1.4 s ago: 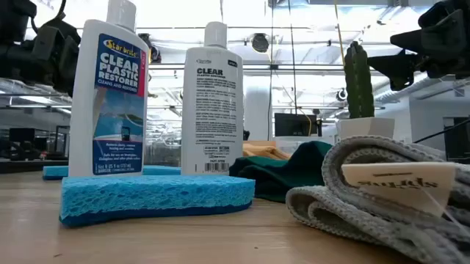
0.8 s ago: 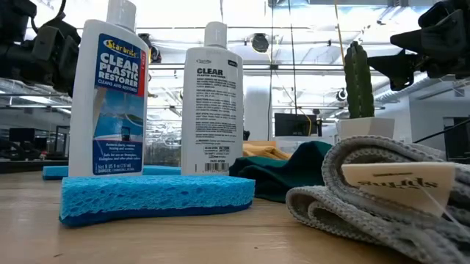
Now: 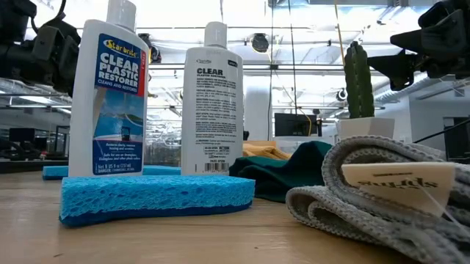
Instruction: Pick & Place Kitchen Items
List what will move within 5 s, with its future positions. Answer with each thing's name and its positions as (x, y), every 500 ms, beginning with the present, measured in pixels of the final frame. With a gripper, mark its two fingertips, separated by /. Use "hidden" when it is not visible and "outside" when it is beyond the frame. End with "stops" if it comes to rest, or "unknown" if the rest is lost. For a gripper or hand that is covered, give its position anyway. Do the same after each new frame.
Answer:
robot's right gripper: (388, 32)/(369, 53) (388, 32)/(369, 53) (388, 32)/(369, 53) (388, 32)/(369, 53) (388, 32)/(369, 54) (388, 32)/(369, 53) (388, 32)/(369, 54) (386, 26)/(371, 57) (375, 34)/(367, 65) (363, 43)/(361, 65) (355, 67)/(359, 80)

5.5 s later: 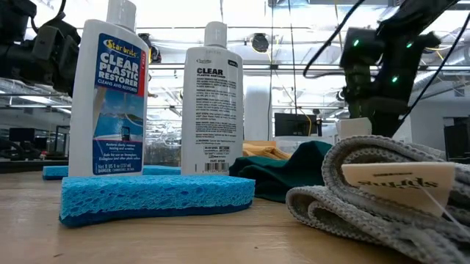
white cloth: hidden hidden hidden (388, 143) (352, 120) (308, 103) (291, 118) (294, 134) (295, 137) (296, 139) (297, 141)
robot's right gripper: (370, 141)/(374, 141) (374, 167)/(378, 165) (375, 162)/(376, 162) (367, 134)/(367, 134) (342, 102)/(342, 102) (297, 68)/(297, 69) (291, 106)/(291, 106) (292, 120)/(293, 121) (295, 125)/(296, 126) (299, 125)/(300, 125) (300, 130)/(301, 131)

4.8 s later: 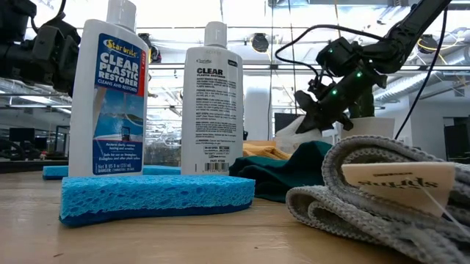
yellow cloth: (278, 155) (278, 155) (278, 155) (278, 155) (278, 155) (278, 155) (278, 155) (278, 155) (278, 156) (279, 156) (291, 149)
robot's right gripper: (300, 130)/(301, 130) (296, 125)/(301, 127) (287, 114)/(298, 117) (275, 97)/(282, 104) (328, 96)/(334, 113) (343, 135)/(351, 148) (337, 136)/(345, 156) (327, 142)/(335, 161) (317, 140)/(323, 160) (320, 148)/(323, 158) (313, 128)/(313, 129)

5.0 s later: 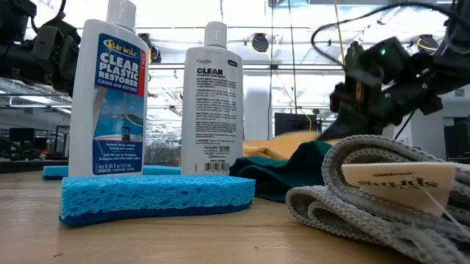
yellow cloth: (291, 149) (298, 122) (300, 91) (295, 72) (294, 96) (292, 106) (291, 114) (289, 117) (294, 126) (298, 129) (301, 133)
robot's right gripper: (313, 128)/(313, 129) (312, 86)/(312, 86) (309, 38)/(309, 38) (306, 29)/(306, 29) (301, 70)/(301, 70) (294, 82)/(294, 82) (291, 81)/(291, 81) (292, 87)/(292, 87) (297, 102)/(297, 102) (301, 106)/(301, 106) (306, 114)/(306, 114)

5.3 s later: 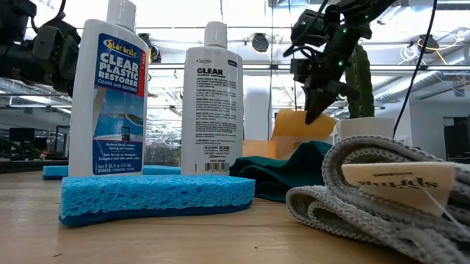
yellow cloth: (301, 133) (303, 142) (305, 144) (305, 143) (305, 143) (303, 148) stops
robot's right gripper: (305, 114)/(305, 114) (308, 132)/(308, 132) (307, 135)/(307, 134) (299, 104)/(297, 99) (305, 119)/(305, 119) (305, 152)/(305, 152) (301, 128)/(301, 128) (285, 101)/(285, 101) (297, 153)/(297, 153) (296, 147)/(296, 147) (301, 108)/(301, 108)

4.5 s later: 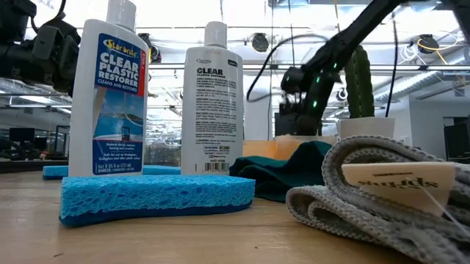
robot's right gripper: (297, 151)/(297, 151) (301, 106)/(301, 106) (311, 153)/(311, 153) (308, 136)/(308, 136) (328, 92)/(328, 92) (384, 100)/(384, 119) (415, 127)/(421, 155) (426, 136)/(430, 164) (422, 149)/(425, 169) (417, 145)/(417, 163) (414, 146)/(414, 162)

